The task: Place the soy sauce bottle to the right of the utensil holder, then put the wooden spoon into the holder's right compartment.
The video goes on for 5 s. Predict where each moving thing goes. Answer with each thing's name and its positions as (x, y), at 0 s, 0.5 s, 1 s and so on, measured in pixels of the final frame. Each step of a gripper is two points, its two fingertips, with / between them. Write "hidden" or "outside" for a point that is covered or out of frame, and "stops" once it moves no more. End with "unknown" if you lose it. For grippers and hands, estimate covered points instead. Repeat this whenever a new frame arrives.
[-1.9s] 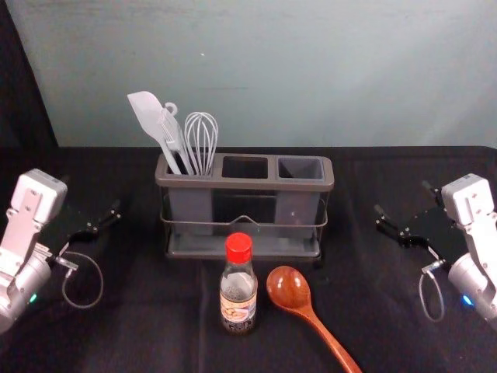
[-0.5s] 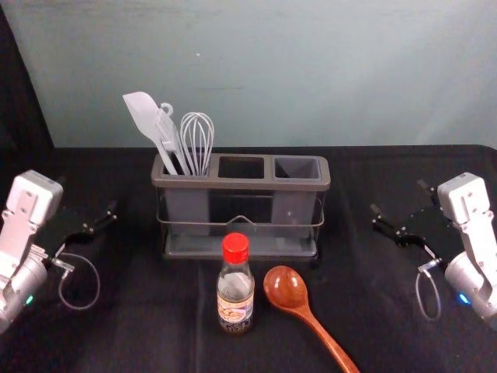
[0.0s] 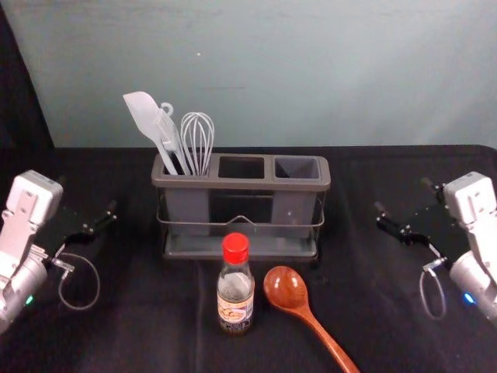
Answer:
soy sauce bottle with red cap: (238, 286) (238, 286) (238, 286) (238, 286) (238, 286) (238, 286) (238, 286) (238, 286) (239, 285) (240, 284) (250, 283)
robot's right gripper: (382, 206)/(426, 182) (403, 205)/(453, 178) (396, 251)/(445, 214) (329, 296)/(365, 245) (280, 284)/(313, 236) (239, 273)/(270, 228) (222, 272)/(254, 226) (212, 267)/(245, 223) (212, 265)/(244, 222) (218, 255)/(237, 230) (223, 250)/(236, 233)

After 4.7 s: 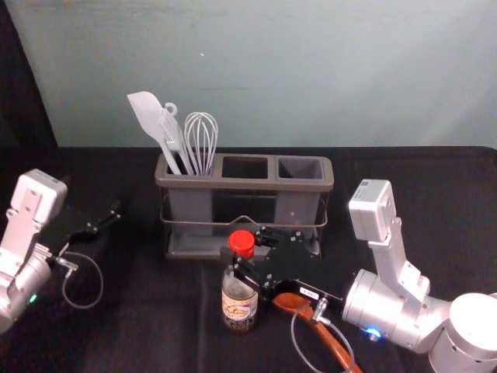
soy sauce bottle with red cap: (240, 284) (256, 283) (307, 281) (382, 269) (400, 234) (389, 202) (371, 198) (362, 200) (359, 204) stops
robot's right gripper: (222, 251)/(235, 234) (227, 248)/(240, 230) (297, 258)/(312, 238) (385, 239)/(401, 222) (396, 199)/(412, 186) (389, 164)/(405, 153) (368, 161)/(383, 151) (356, 166)/(370, 156) (354, 170)/(368, 159) (356, 171)/(371, 161) (358, 171)/(372, 161)

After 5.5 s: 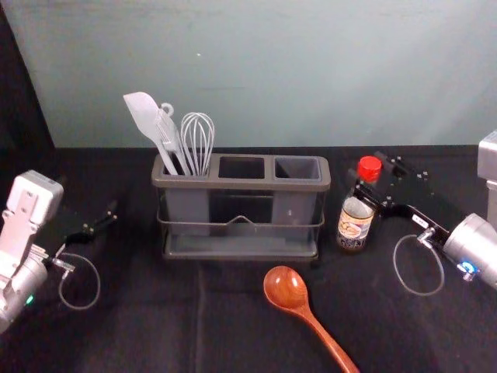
robot's right gripper: (353, 174)/(376, 158) (348, 178)/(385, 151) (360, 147)/(404, 113) (310, 204)/(349, 156) (277, 280)/(313, 239) (277, 300)/(312, 263) (276, 300)/(311, 266) (272, 302)/(306, 271) (268, 303)/(301, 272) (264, 306)/(296, 273) (264, 305)/(296, 272)

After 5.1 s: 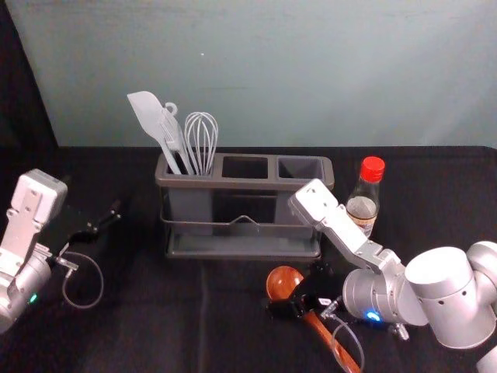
wooden spoon: (308, 314) (309, 309) (314, 279) (323, 214) (326, 124) (308, 78) (293, 78) (290, 88) (291, 104) (298, 121) (303, 148)
robot's right gripper: (264, 305)/(296, 272) (266, 302)/(293, 275) (263, 267)/(293, 236) (274, 201)/(310, 161) (292, 86)/(337, 50) (269, 41)/(310, 12) (252, 47)/(290, 21) (250, 56)/(286, 30) (252, 77)/(288, 50) (271, 95)/(308, 68) (288, 129)/(323, 100)

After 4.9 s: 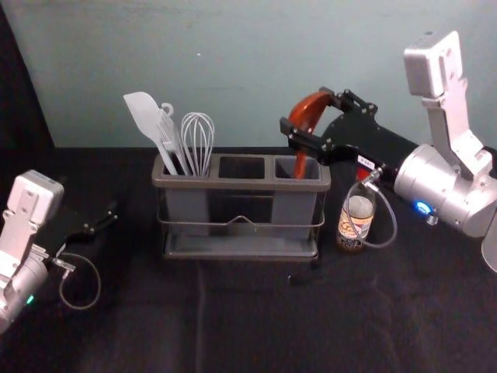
wooden spoon: (304, 145) (301, 163) (300, 166) (289, 164) stops
robot's right gripper: (287, 124)/(323, 95) (285, 145)/(319, 117) (284, 149)/(318, 122) (281, 152)/(322, 119) (302, 138)/(352, 107) (335, 166)/(398, 141) (352, 209)/(413, 191) (358, 236)/(413, 225) (353, 241)/(406, 230) stops

